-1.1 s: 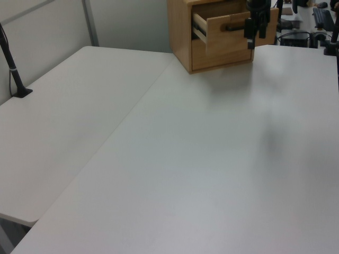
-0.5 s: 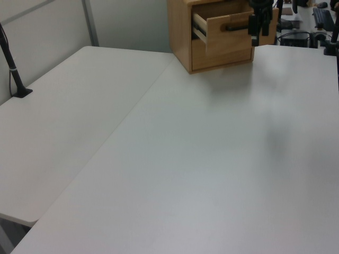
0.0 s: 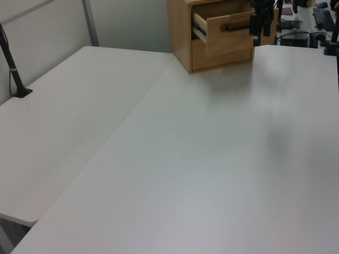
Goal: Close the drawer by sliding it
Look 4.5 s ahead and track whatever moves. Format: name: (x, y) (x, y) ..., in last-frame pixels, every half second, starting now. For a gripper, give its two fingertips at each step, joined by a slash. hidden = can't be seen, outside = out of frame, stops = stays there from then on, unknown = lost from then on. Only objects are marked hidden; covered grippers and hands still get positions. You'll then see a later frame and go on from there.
wooden drawer with black handle: (236, 28) (236, 28) (236, 28) (236, 28) (235, 27) (231, 24) (226, 20) (224, 19) stops
black robot gripper: (256, 46)/(266, 36) (257, 47)/(266, 40) (251, 49)/(258, 45) (239, 50)/(246, 49) (231, 46)/(237, 46) (226, 36)/(232, 37) (222, 26)/(227, 27) (219, 22)/(225, 23) (219, 23)/(227, 22) (231, 36)/(243, 28)

